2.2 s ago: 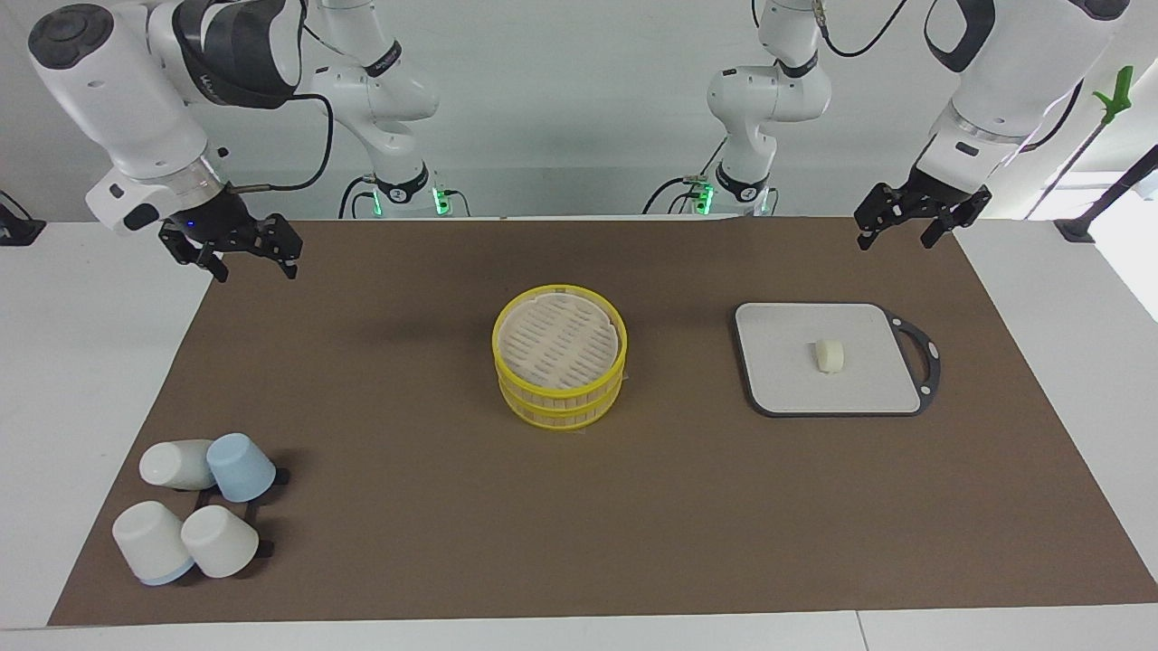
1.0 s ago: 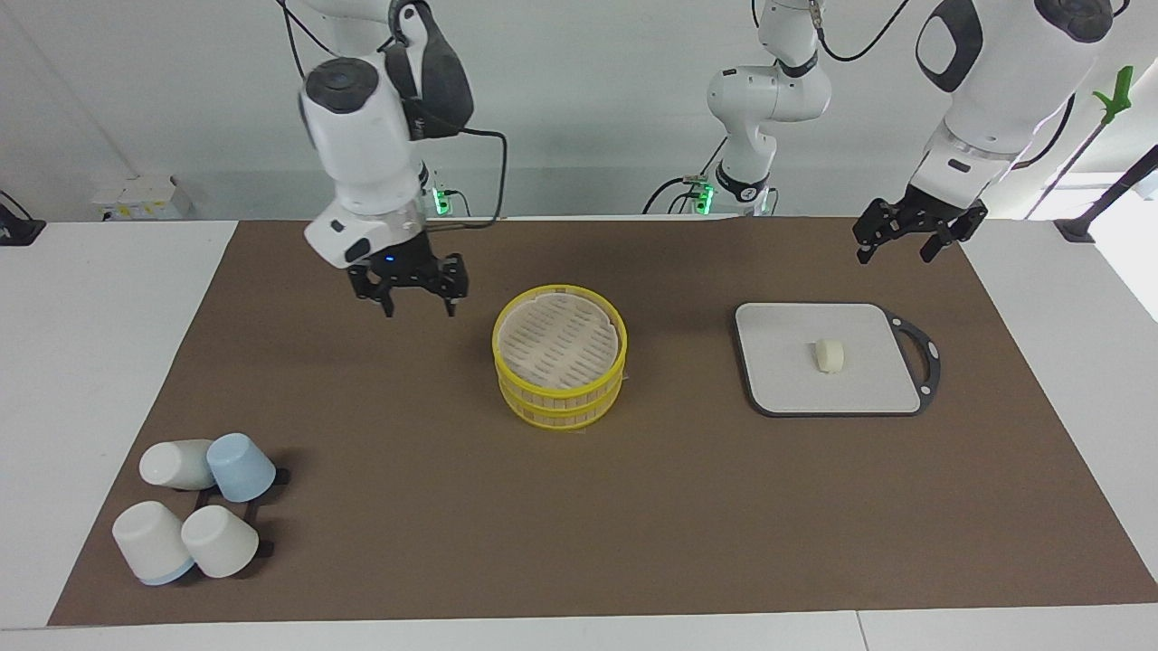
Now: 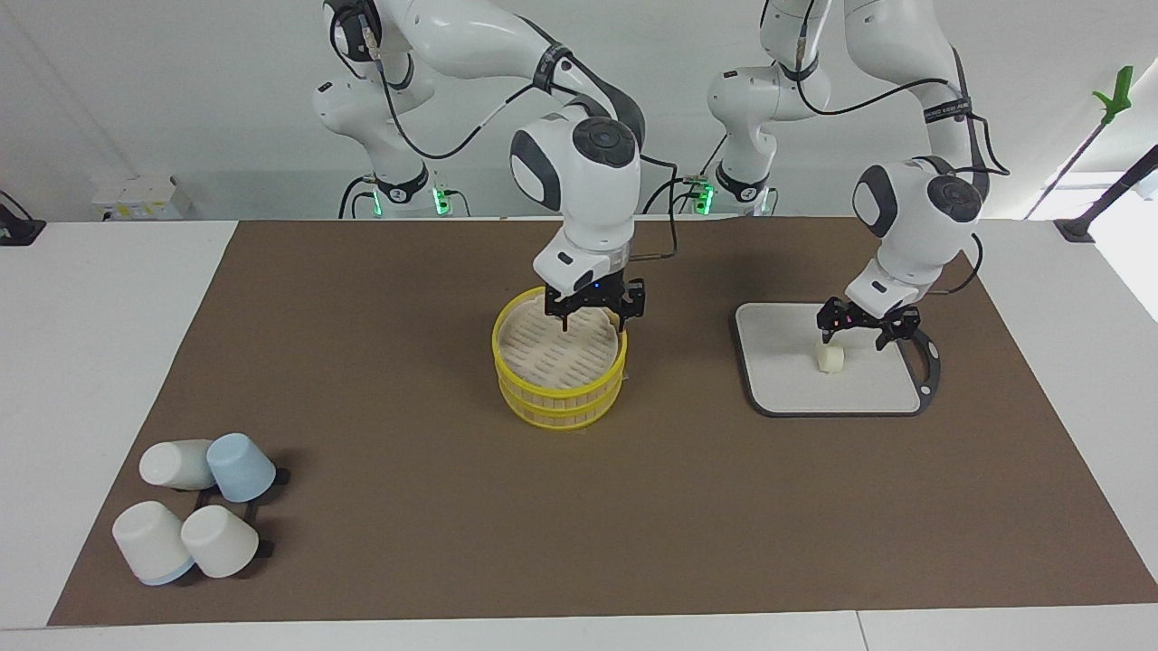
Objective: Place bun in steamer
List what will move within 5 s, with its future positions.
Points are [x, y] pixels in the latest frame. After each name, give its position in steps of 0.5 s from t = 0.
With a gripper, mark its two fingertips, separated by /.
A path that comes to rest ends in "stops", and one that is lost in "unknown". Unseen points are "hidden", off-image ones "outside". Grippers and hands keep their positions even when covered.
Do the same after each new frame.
yellow bamboo steamer lid: [559, 345] [559, 345] [559, 345] [559, 345] [537, 356] [498, 378] [369, 403] [292, 421] [300, 412] [306, 406] [308, 405]
small white bun: [829, 356] [829, 356] [829, 356] [829, 356] [833, 355] [838, 353] [746, 346] [616, 334] [578, 347] [575, 359] [574, 363]
robot's left gripper: [829, 341]/[879, 346] [814, 346]/[863, 353] [807, 352]/[854, 359] [809, 356]/[847, 362] [818, 358]/[837, 361] [822, 356]/[841, 358] [734, 347]/[755, 345] [598, 340]/[619, 338] [562, 351]/[583, 350] [562, 368]/[584, 367] [553, 367]/[599, 363]
robot's right gripper: [566, 329]/[617, 330] [594, 336]/[643, 336] [595, 345]/[641, 346] [600, 349]/[632, 349] [619, 349]/[624, 349] [569, 374]/[574, 374] [442, 391]/[448, 391] [365, 403]/[371, 403] [378, 399]/[383, 399] stops

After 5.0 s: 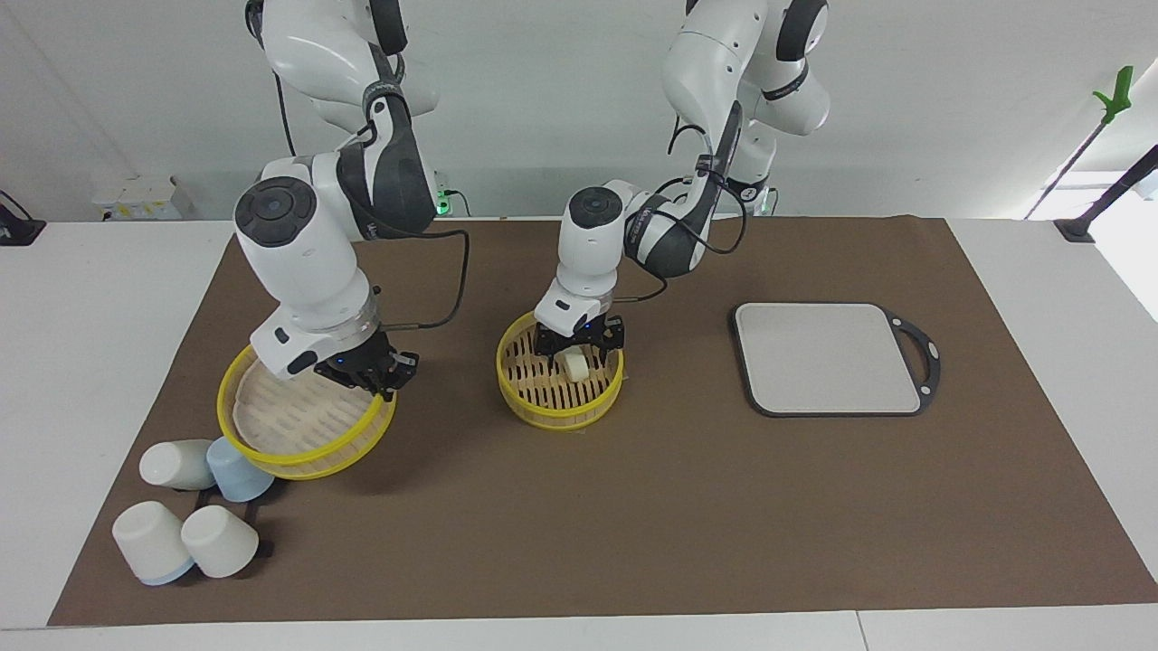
yellow bamboo steamer lid: [308, 405] [349, 393] [491, 347] [555, 337] stops
robot's left gripper: [553, 367]/[600, 362] [624, 337]/[675, 326] [744, 300]/[797, 291] [820, 259]/[877, 257] [831, 234]/[890, 235] [828, 238]/[887, 240] [832, 240]/[891, 242] [840, 238]/[900, 239] [840, 240]/[901, 241] [847, 243]/[908, 244] [855, 239]/[917, 239]
robot's right gripper: [382, 397]/[388, 397] [416, 390]/[421, 390] [570, 345]/[576, 346] [623, 342]/[628, 343] [622, 349]/[627, 349] [622, 356]/[627, 357] [621, 356]/[626, 356] [621, 355]/[625, 356] [620, 353]/[625, 354] [609, 348]/[641, 351] [459, 376]/[521, 370]

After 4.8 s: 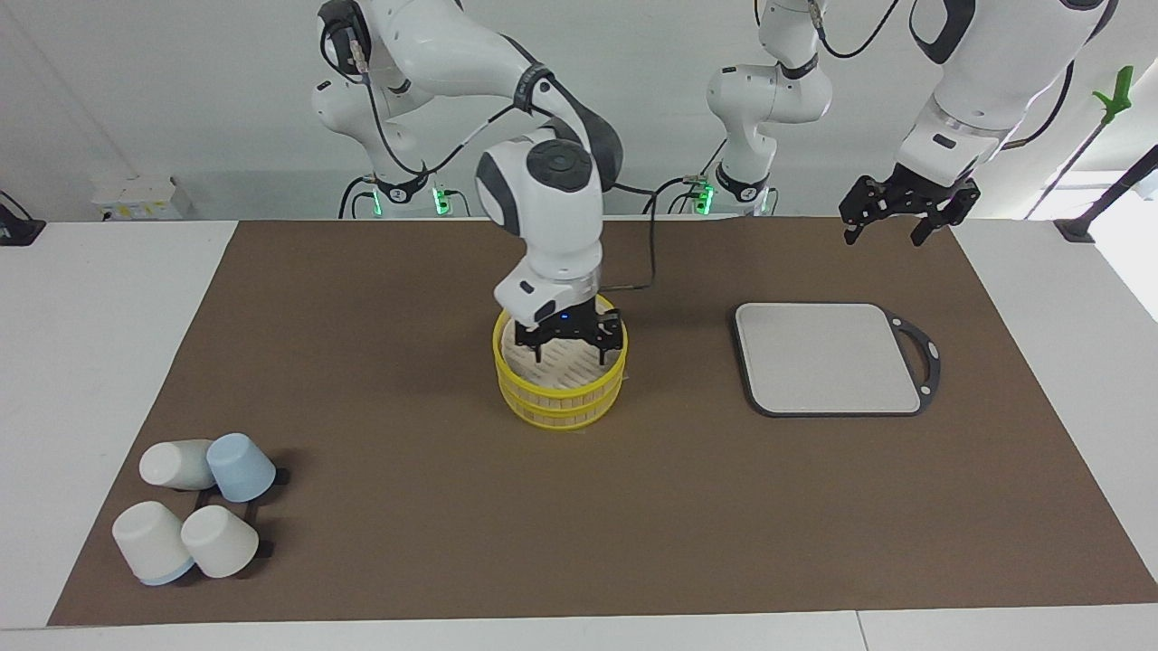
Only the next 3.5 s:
robot's right gripper: [540, 360]/[597, 362] [333, 384]/[399, 374] [257, 343]/[323, 338] [266, 287]/[328, 283] [259, 274]/[321, 270] [247, 266]/[310, 263] [245, 266]/[309, 263] [234, 265]/[300, 264]

